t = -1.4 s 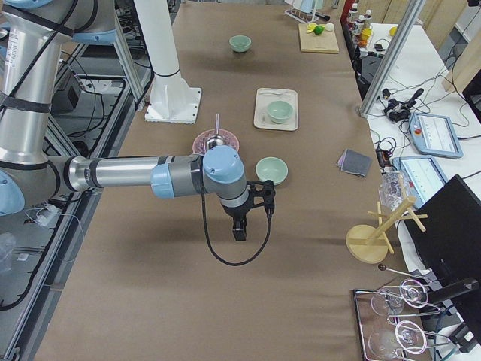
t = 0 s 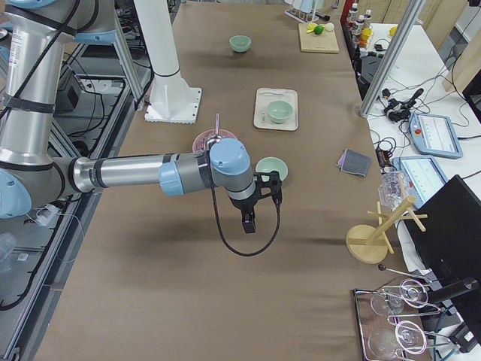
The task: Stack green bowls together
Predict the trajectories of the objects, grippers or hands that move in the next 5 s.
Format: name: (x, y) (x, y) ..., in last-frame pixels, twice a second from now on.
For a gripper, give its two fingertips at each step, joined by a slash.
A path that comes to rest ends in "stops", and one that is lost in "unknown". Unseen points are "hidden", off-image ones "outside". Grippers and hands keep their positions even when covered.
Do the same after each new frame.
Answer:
robot's left gripper: outside outside (258, 2)/(257, 6) (255, 10)/(254, 14) (250, 19)/(248, 24) (247, 24)/(245, 30) (244, 29)/(241, 35) (242, 33)/(239, 38) (240, 36)/(239, 38) stops
robot's right gripper: (251, 201)/(253, 228) (256, 192)/(256, 217) (259, 193)/(257, 216) (262, 192)/(258, 213) (262, 189)/(259, 209) stops

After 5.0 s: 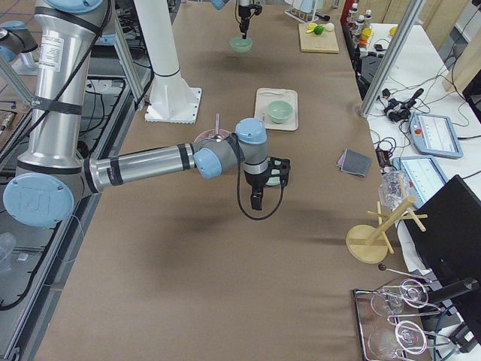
light green bowl: (241, 44) (250, 57) (258, 71) (267, 84) (275, 96) (277, 103) (278, 108) stops
robot's left gripper: (242, 38)/(242, 38) (254, 43)/(254, 43) (259, 53)/(259, 53) (263, 73)/(263, 73) (271, 87)/(271, 87) (273, 95)/(273, 95) (273, 98)/(273, 98) stops

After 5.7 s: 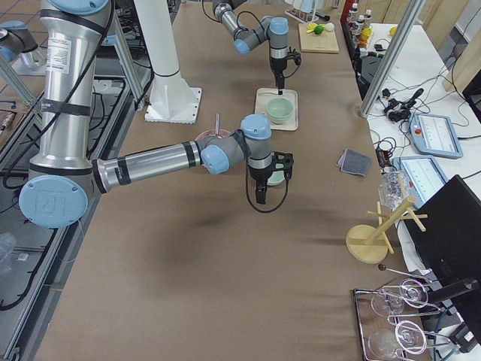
light green bowl: (271, 171) (271, 171) (271, 171) (271, 172) (271, 173) (273, 166) (279, 146) (287, 121) (288, 105) (283, 102) (282, 104)
robot's left gripper: (276, 86)/(278, 93) (270, 52)/(269, 58) (270, 21)/(265, 26) (268, 12)/(264, 17) (268, 12)/(263, 17) (268, 12)/(263, 17) (268, 11)/(263, 16) outside/(264, 5) outside stops
robot's right gripper: (265, 182)/(263, 202) (268, 175)/(266, 194) (270, 169)/(269, 187) (269, 169)/(269, 184) (266, 180)/(266, 187) (266, 183)/(266, 184) (275, 160)/(275, 161) (287, 128)/(286, 129) (285, 110)/(284, 110) (277, 107)/(277, 108) (275, 110)/(275, 111)

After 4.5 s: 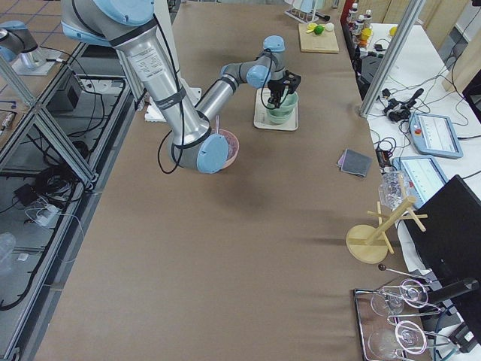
robot's right gripper: (277, 107)/(277, 108) (275, 110)/(275, 111) (274, 113)/(274, 114) (274, 114)/(273, 114) (274, 114)/(273, 114) (278, 111)/(274, 117) (287, 105)/(281, 119) (296, 122)/(294, 138) (299, 169)/(304, 189) (270, 222)/(273, 247) (258, 234)/(258, 260)

